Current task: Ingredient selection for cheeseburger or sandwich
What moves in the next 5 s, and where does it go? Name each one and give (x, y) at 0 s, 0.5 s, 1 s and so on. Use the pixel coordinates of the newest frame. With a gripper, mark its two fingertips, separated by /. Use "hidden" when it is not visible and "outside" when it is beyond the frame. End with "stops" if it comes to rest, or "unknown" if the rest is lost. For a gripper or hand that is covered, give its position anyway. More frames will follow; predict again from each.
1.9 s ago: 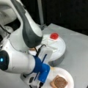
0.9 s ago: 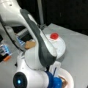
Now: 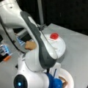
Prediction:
gripper: (58, 81)/(59, 81) (58, 82)/(58, 81) (58, 81)/(59, 81) (58, 81)/(59, 81) (57, 85)/(59, 78) outside/(59, 75) (53, 86)/(58, 72) (53, 71)/(60, 58) (49, 57)/(57, 46) (42, 48)/(50, 40) (40, 46)/(47, 39)

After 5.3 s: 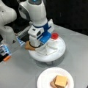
brown bread slice: (31, 46) (31, 46) (31, 46) (31, 46) (31, 46) (31, 46) (31, 46) (31, 46) (31, 46) (32, 49) (33, 52)
gripper: (41, 45)/(49, 38) (43, 44)/(50, 38) (41, 46)/(48, 39) (41, 47)/(48, 40) (42, 47)/(48, 41) (42, 48)/(49, 41) (43, 49)/(49, 42) (43, 49)/(49, 42) (44, 50)/(48, 42) (44, 50)/(48, 42) (45, 50)/(46, 43)

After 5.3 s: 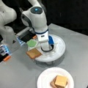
brown bread slice: (34, 53) (36, 55) stops
green lettuce leaf: (32, 43) (31, 45) (31, 45) (31, 45) (31, 45) (31, 45) hidden (31, 45) stops
gripper: (46, 50)/(45, 43) (47, 50)/(44, 43) (48, 49)/(45, 42) (48, 45)/(45, 38) (46, 42)/(46, 34) (41, 45)/(46, 37) (35, 50)/(44, 43) (26, 53)/(36, 45) (22, 60)/(32, 50) (25, 59)/(31, 48) (26, 60)/(32, 49)

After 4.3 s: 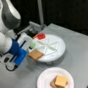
gripper: (24, 60)/(31, 49) (26, 59)/(32, 49) (26, 60)/(32, 50) (27, 60)/(32, 50) (27, 60)/(32, 50) (28, 61)/(32, 51) (29, 61)/(34, 51) (31, 61)/(35, 51) (31, 61)/(36, 51) (33, 58)/(35, 53) (34, 56)/(35, 54)

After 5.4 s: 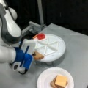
brown bread slice: (37, 56) (39, 56) (42, 56) (39, 57) (43, 61) (49, 67) (53, 73) (58, 75) (60, 76) (60, 76) (60, 76)
gripper: (34, 57)/(35, 55) (37, 56)/(37, 55) (40, 57)/(40, 55) (37, 58)/(38, 57) (40, 61)/(41, 60) (47, 68)/(47, 66) (50, 74)/(51, 72) (55, 76)/(56, 74) (57, 76)/(58, 75) (58, 77)/(58, 75) (58, 77)/(58, 75)

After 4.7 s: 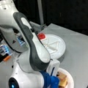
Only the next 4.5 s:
brown bread slice: (60, 76) (60, 76) (61, 77) (61, 77) (61, 78) (61, 77) (62, 75) stops
gripper: (58, 77)/(58, 75) (58, 77)/(58, 75) (58, 78)/(59, 76) (58, 78)/(59, 76) (58, 79)/(59, 77) (57, 80)/(58, 78) (57, 85)/(60, 74) (55, 86)/(59, 73) (51, 86)/(55, 72) (47, 76)/(56, 63)

